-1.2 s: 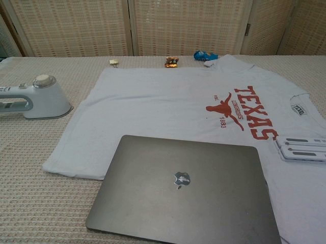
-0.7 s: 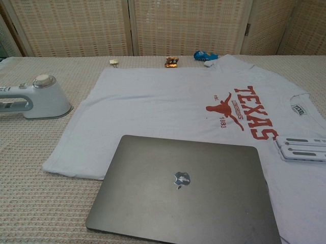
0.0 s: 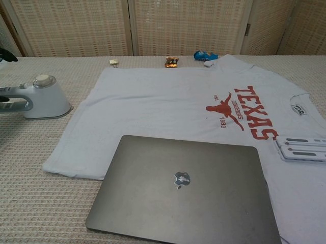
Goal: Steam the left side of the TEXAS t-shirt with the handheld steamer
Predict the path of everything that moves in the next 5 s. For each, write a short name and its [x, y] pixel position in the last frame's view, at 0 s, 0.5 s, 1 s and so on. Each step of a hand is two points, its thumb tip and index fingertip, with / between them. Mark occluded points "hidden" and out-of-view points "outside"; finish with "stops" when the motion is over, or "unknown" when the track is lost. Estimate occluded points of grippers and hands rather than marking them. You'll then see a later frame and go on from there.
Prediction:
white handheld steamer: [38, 99] [38, 99] [40, 97] [53, 86] [77, 64] [123, 93] [103, 97] [75, 82] [97, 83] [112, 92] [95, 95]
left robot hand: [9, 100]/[17, 60] [18, 102]/[21, 78] [24, 101]/[21, 87] [37, 90]/[35, 76] [61, 68]/[63, 49] [107, 89]/[112, 73] [89, 97]/[93, 82] [59, 84]/[62, 69] [82, 84]/[84, 69] [98, 92]/[101, 77] [80, 97]/[83, 83]
right robot hand: outside outside outside outside [262, 127]/[227, 120] [258, 131]/[226, 126] [255, 133]/[223, 128] [254, 132]/[222, 127] [256, 131]/[224, 126] stops

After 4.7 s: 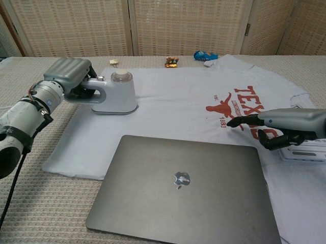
white handheld steamer: [107, 93] [91, 97] [94, 108] [104, 95] [109, 91] [101, 102] [86, 112] [74, 123] [59, 127] [30, 104] [31, 108]
left robot hand: [93, 94]/[96, 79] [76, 100]/[80, 85] [77, 108]/[84, 91] [89, 96]/[93, 79] [95, 93]/[98, 78] [87, 103]/[91, 88] [70, 113]/[76, 96] [57, 124]/[64, 105] [39, 129]/[47, 108] [9, 108]/[13, 85] [17, 113]/[14, 95]
right robot hand: [260, 130]/[227, 125] [257, 132]/[224, 126] [258, 131]/[225, 125] [261, 129]/[228, 123] [262, 129]/[228, 123] [260, 131]/[226, 124] [260, 131]/[225, 124] [261, 130]/[225, 123] [267, 120]/[229, 112] [287, 91]/[243, 82] [319, 80]/[276, 64]

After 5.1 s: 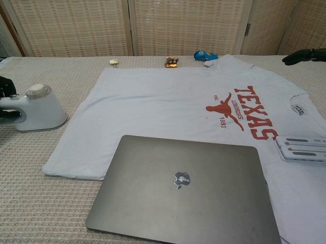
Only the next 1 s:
right robot hand: [325, 78]/[283, 60] [325, 72]/[308, 54] outside

